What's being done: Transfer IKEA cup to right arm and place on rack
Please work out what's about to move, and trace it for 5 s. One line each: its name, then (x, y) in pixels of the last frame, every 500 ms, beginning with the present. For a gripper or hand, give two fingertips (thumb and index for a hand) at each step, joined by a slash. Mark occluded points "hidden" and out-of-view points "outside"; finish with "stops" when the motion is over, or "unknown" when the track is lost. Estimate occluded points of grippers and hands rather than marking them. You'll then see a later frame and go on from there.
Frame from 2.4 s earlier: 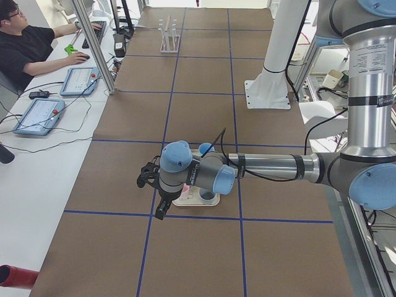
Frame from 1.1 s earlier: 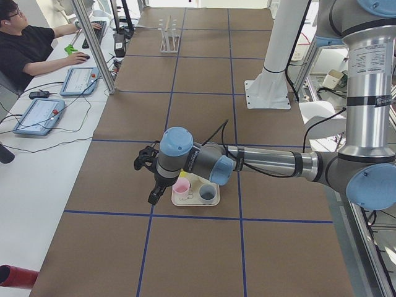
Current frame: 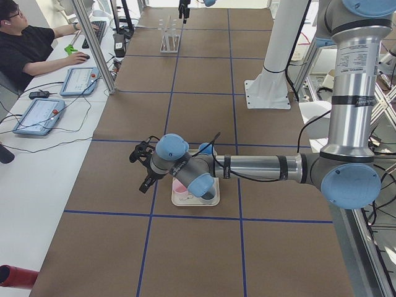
pink cup: (181, 188) hidden hidden hidden hidden hidden hidden hidden (173, 50) (177, 50) (183, 50)
hand on the left: (82, 54)/(90, 57) (82, 54)/(90, 57) (82, 54)/(90, 57) (82, 54)/(90, 57) (82, 54)/(90, 57) (80, 54)/(88, 56) (79, 53)/(86, 56) (57, 39)/(63, 39) (15, 19)/(16, 13) outside outside
hand on the right: (93, 30)/(99, 28) (82, 32)/(87, 32) (80, 33)/(85, 33) (80, 33)/(85, 33) (80, 33)/(85, 33) (80, 32)/(84, 32) (79, 31)/(84, 30) (79, 30)/(83, 29) (78, 29)/(82, 27) stops
robot's left gripper: (144, 187)/(157, 171) (161, 199)/(171, 182) (169, 199)/(177, 183) (173, 194)/(175, 189) (176, 187)/(176, 187) (158, 180)/(158, 180) (144, 140)/(144, 140) (163, 89)/(163, 88) (173, 62)/(173, 62) (181, 59)/(181, 58) (188, 58)/(188, 58)
robot's right gripper: (185, 24)/(180, 20) (189, 32)/(184, 28) (190, 33)/(185, 30) (190, 33)/(185, 30) (189, 34)/(183, 31) (186, 36)/(178, 34) (188, 40)/(178, 38) (195, 51)/(182, 49) (197, 58)/(184, 55) stops

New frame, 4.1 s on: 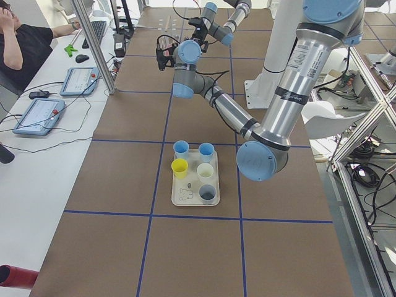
pink cup: (173, 50) (179, 50) (185, 50) (190, 50) (192, 50) (192, 50) (192, 50) hidden hidden hidden hidden
robot's left gripper: (175, 60)/(175, 60) (183, 58)/(183, 58) (189, 59)/(189, 58) (192, 60)/(192, 60) (195, 62)/(195, 61) (195, 62)/(195, 61) (194, 62)/(194, 62) (194, 63)/(194, 62) (194, 63)/(194, 63) (194, 63)/(194, 63) (193, 65)/(193, 59)
robot's right gripper: (197, 59)/(184, 55) (199, 59)/(185, 56) (200, 59)/(186, 56) (201, 60)/(188, 57) (202, 60)/(188, 57) (202, 61)/(188, 57) (203, 61)/(189, 58) (203, 61)/(189, 58) (204, 61)/(190, 58) stops

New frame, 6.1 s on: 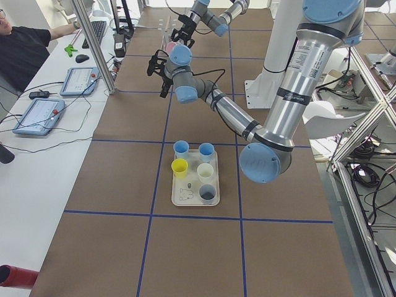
pink cup: (171, 48) hidden hidden hidden (157, 11) (160, 17) (161, 19) (161, 21) (161, 24) (161, 26) (160, 28)
robot's left gripper: (162, 95)/(168, 79) (147, 116)/(157, 102) (147, 121)/(157, 106) stops
robot's right gripper: (181, 54)/(172, 49) (164, 27)/(156, 20) outside (156, 1)/outside (160, 9)/(153, 9) (163, 13)/(155, 14) (163, 16)/(156, 17) (164, 18)/(157, 19) stops

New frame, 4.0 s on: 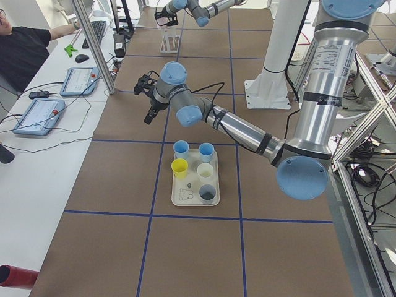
robot's left gripper: (148, 121)/(158, 107) (147, 121)/(157, 107) (147, 121)/(157, 107) (147, 121)/(157, 107) (147, 125)/(157, 111) (147, 142)/(156, 128) (153, 170)/(162, 154) (167, 174)/(174, 158) (171, 175)/(176, 165) (174, 174)/(176, 170) (175, 171)/(175, 171)
robot's right gripper: (163, 19)/(156, 20) (164, 19)/(157, 20) (164, 19)/(155, 20) (156, 10)/(147, 8) (164, 14)/(154, 6) (174, 32)/(165, 23) (186, 47)/(177, 40) (189, 50)/(181, 44) stops

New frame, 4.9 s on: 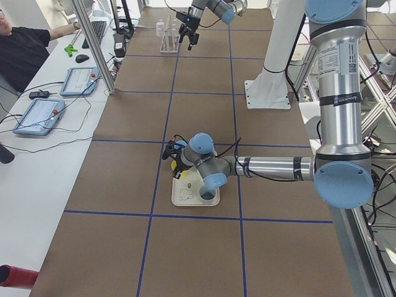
yellow cup: (179, 168) (170, 159) (161, 150) (159, 131) (167, 99) (175, 67) (182, 45) (184, 47) (186, 48) hidden hidden
robot's left gripper: (174, 172)/(175, 170) (174, 169)/(175, 169) (160, 165)/(160, 165) (150, 126)/(150, 125) (164, 72)/(164, 71) (181, 53)/(181, 53) (187, 52)/(187, 51) (189, 54)/(189, 53) (191, 58)/(191, 58) stops
robot's right gripper: (189, 51)/(181, 44) (189, 51)/(181, 44) (189, 53)/(179, 48) (195, 57)/(183, 53) (202, 57)/(188, 54) stops

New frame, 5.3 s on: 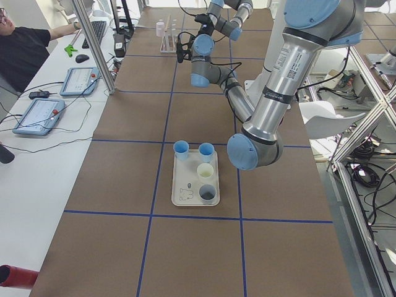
yellow cup: hidden hidden hidden hidden hidden (158, 9) (158, 11) (158, 14) (158, 16) (158, 20) (159, 23)
robot's left gripper: (194, 58)/(194, 57) (194, 58)/(194, 55) (190, 65)/(190, 50) (175, 79)/(177, 62) (156, 102)/(164, 88) (152, 116)/(162, 101) stops
robot's right gripper: (201, 58)/(191, 55) (201, 58)/(191, 55) (197, 57)/(188, 54) (186, 53)/(177, 49) (173, 37)/(164, 30) (164, 14)/(155, 9) (162, 4)/(153, 3) (161, 8)/(153, 8) (162, 14)/(154, 14) (162, 17)/(154, 16) (162, 20)/(154, 19)

